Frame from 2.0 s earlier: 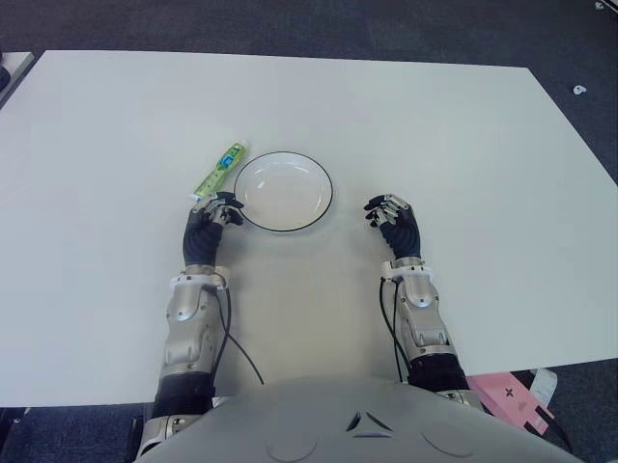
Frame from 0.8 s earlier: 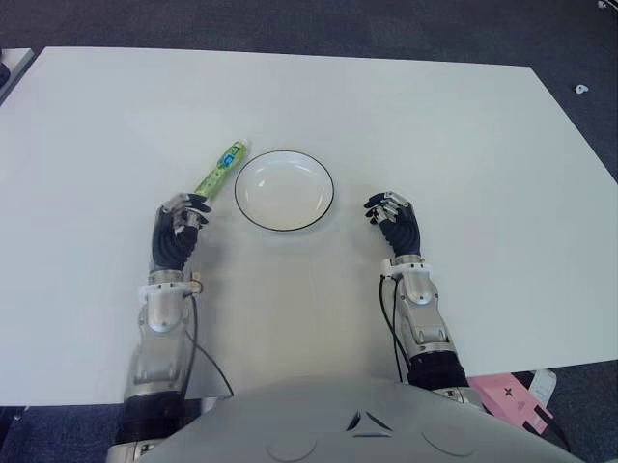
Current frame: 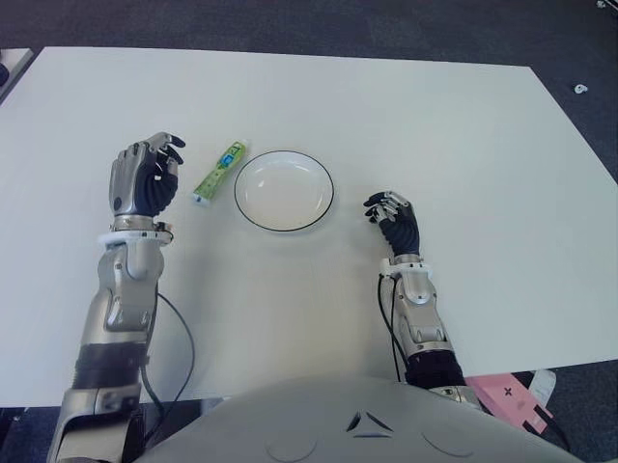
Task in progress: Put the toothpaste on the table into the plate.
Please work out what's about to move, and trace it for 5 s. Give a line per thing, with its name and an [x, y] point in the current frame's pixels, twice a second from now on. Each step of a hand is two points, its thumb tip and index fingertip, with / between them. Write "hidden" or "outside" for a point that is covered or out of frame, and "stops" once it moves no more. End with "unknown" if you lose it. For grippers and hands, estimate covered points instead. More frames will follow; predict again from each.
green toothpaste tube: [219, 173] [219, 173] [219, 173] [219, 173] [219, 173] [219, 173] [219, 173] [219, 173] [220, 175] [221, 181] [221, 189]
left robot hand: [173, 160]/[184, 145] [184, 141]/[195, 133] [210, 141]/[203, 111] [225, 155]/[220, 132] [230, 161]/[228, 145] [235, 162]/[230, 146] [234, 167]/[230, 148] [234, 168]/[230, 148] [237, 172]/[229, 150] [240, 187]/[230, 165] [239, 193]/[229, 173]

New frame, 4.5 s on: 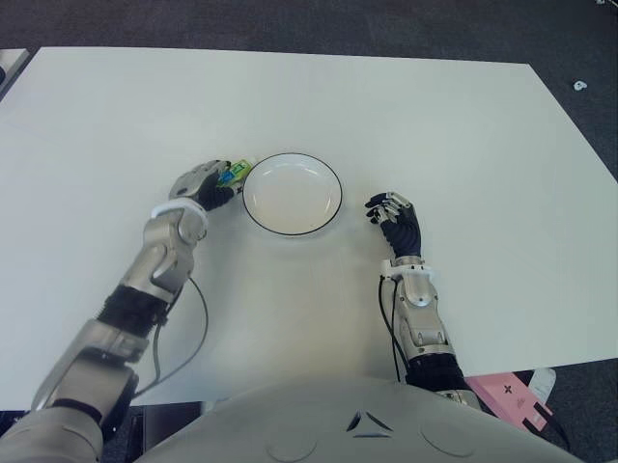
green toothpaste tube: [221, 181] [221, 189] [221, 197] [217, 203] [212, 207] [207, 205] [202, 199] [209, 205] [218, 213] [215, 213] [213, 215]
white plate with black rim: [293, 194] [293, 194] [293, 194] [299, 198] [318, 208] stops
left robot hand: [240, 187]/[230, 165] [239, 193]/[229, 173] [238, 198]/[229, 182] [231, 202]/[228, 190] [221, 204]/[224, 194] [214, 196]/[218, 188] [210, 193]/[214, 186] [206, 187]/[211, 178] [201, 181]/[208, 170] [202, 172]/[208, 159] [204, 170]/[212, 157]

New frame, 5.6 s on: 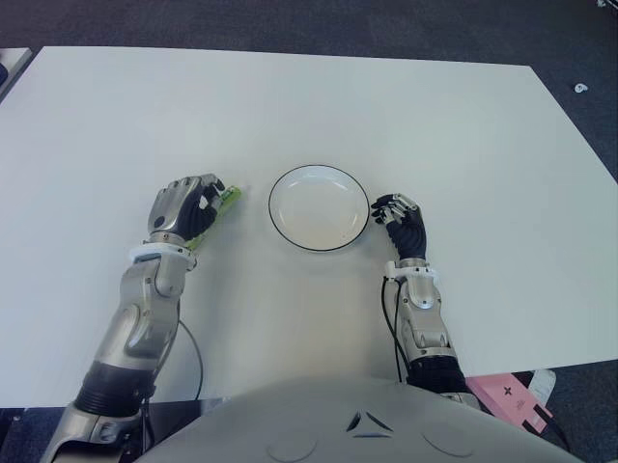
green toothpaste tube: [212, 215] [201, 209] [200, 208] [199, 207] [199, 206] [200, 204] [200, 203] [192, 200] [183, 196] stops
left robot hand: [218, 197]/[224, 188] [221, 217]/[203, 196] [223, 216]/[205, 194] [224, 215]/[208, 192] [226, 213]/[209, 190] [228, 210]/[209, 188] [230, 206]/[211, 186] [221, 200]/[210, 184] [207, 194]/[208, 184] stops

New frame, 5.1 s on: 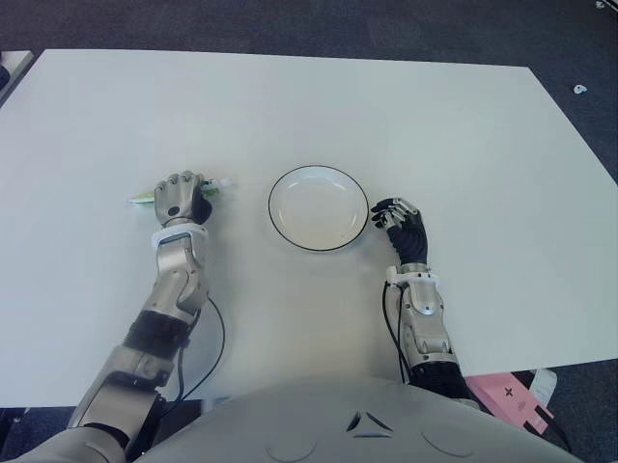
green toothpaste tube: [181, 194] [186, 201] [191, 213] [192, 218] stops
left robot hand: [205, 191]/[207, 181] [209, 188]/[215, 179] [216, 173]/[224, 163] [233, 154]/[243, 142] [259, 136]/[270, 123] [295, 139]/[309, 127] [257, 155]/[271, 150] [224, 158]/[234, 149] [213, 167]/[221, 136] [218, 188]/[222, 160] [221, 211]/[226, 185]

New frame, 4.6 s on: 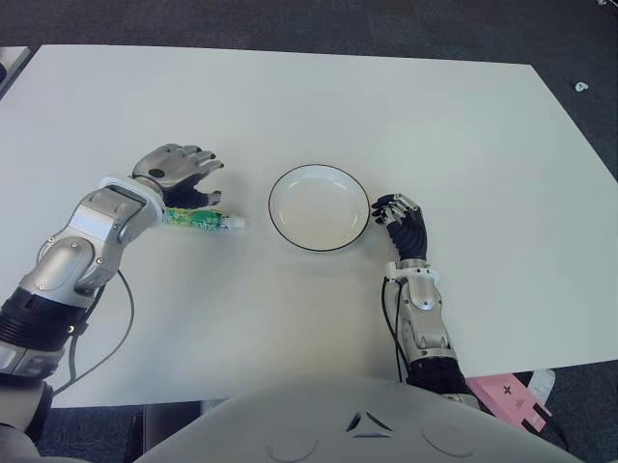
green toothpaste tube: [192, 218] [192, 218] [192, 218] [185, 223] [181, 233] [182, 238] [183, 238] [183, 229] [182, 220] [182, 216] [184, 211]
left robot hand: [219, 193]/[223, 165] [221, 215]/[227, 190] [220, 228]/[227, 204] [208, 242]/[217, 217] [198, 260]/[212, 233] [199, 270]/[214, 239] [206, 266]/[218, 236] [210, 258]/[219, 228] [211, 248]/[220, 219] [209, 235]/[222, 212] [210, 228]/[223, 209]

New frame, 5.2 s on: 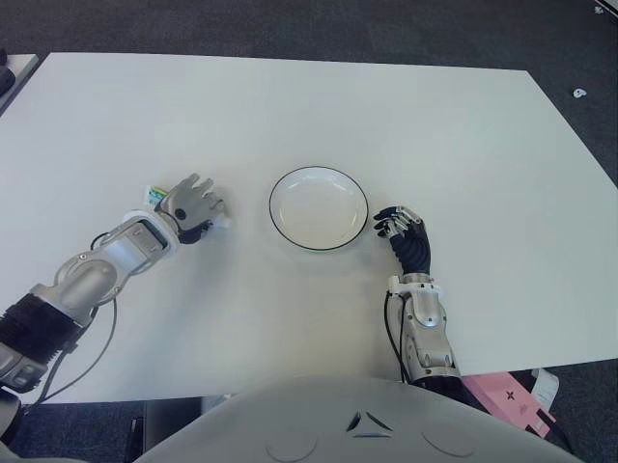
green toothpaste tube: [186, 207] [185, 205] [185, 205] [184, 201] [181, 198] [178, 196] [175, 193] [176, 191] [178, 188] [179, 183] [181, 178]
left robot hand: [210, 226]/[224, 207] [210, 222]/[223, 203] [210, 220]/[222, 201] [210, 214]/[218, 197] [208, 209]/[214, 194] [204, 206]/[210, 191] [200, 203]/[206, 188] [200, 200]/[209, 186] [202, 195]/[211, 183] [200, 187]/[209, 172] [199, 180]/[207, 164]

